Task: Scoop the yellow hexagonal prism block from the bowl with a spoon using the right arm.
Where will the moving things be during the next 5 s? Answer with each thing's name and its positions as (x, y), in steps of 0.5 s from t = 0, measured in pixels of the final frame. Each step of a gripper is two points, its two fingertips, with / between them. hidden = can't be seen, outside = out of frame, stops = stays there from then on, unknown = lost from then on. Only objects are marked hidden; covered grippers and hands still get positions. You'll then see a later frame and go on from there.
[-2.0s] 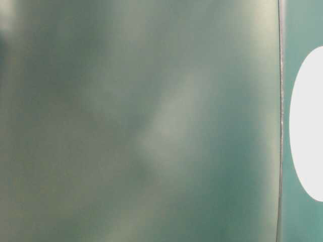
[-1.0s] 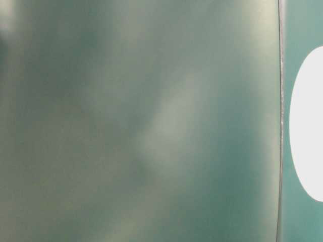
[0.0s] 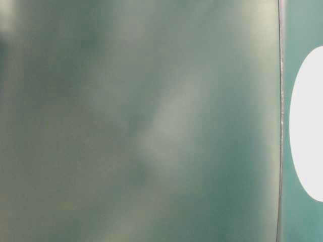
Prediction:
red plastic spoon: hidden hidden hidden hidden hidden hidden hidden hidden (297, 11) (272, 18) (253, 27)

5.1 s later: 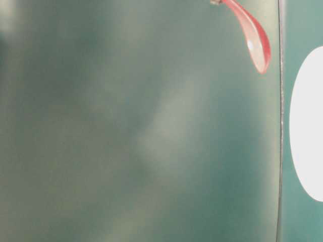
red plastic spoon: (251, 29) (265, 51) (288, 61) (298, 64) (303, 64) (307, 66) (311, 73) (313, 83) (312, 100) (306, 119) (293, 124)
robot's right gripper: outside/(213, 4) (227, 27)/(227, 36) (250, 56)/(250, 62) (266, 52)/(265, 56) (274, 55)/(273, 57) (284, 57)/(283, 60) (294, 68)/(291, 69) (298, 83)/(294, 83) (297, 102)/(292, 99) (295, 114)/(291, 110) (295, 113)/(291, 110)

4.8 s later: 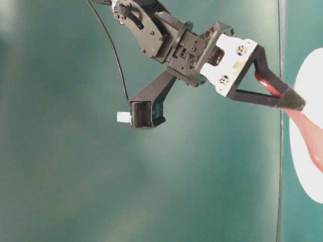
red plastic spoon: (303, 126) (272, 120) (258, 87) (254, 36) (286, 4) hidden hidden hidden hidden hidden hidden
robot's right gripper: (296, 114)/(292, 110) (259, 105)/(257, 103) (206, 46)/(207, 51) outside outside outside outside outside outside outside outside

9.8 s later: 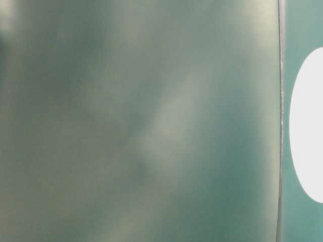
red plastic spoon: hidden hidden hidden hidden hidden hidden hidden hidden hidden (294, 24) (288, 38)
robot's right gripper: outside outside outside outside outside outside outside outside outside outside outside/(235, 3)

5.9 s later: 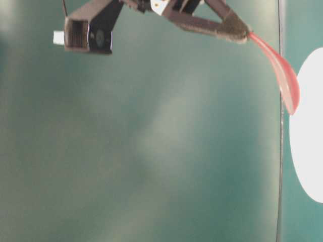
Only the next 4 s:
red plastic spoon: (276, 63) (288, 70) (300, 76) (313, 58) (314, 60) (315, 72) (313, 86) (311, 101) (309, 116)
robot's right gripper: (238, 36)/(242, 41) (252, 56)/(254, 58) (261, 55)/(262, 58) (290, 52)/(287, 55) (295, 58)/(291, 60) (300, 73)/(295, 74) (291, 96)/(286, 94) (291, 102)/(286, 100) (284, 115)/(279, 112)

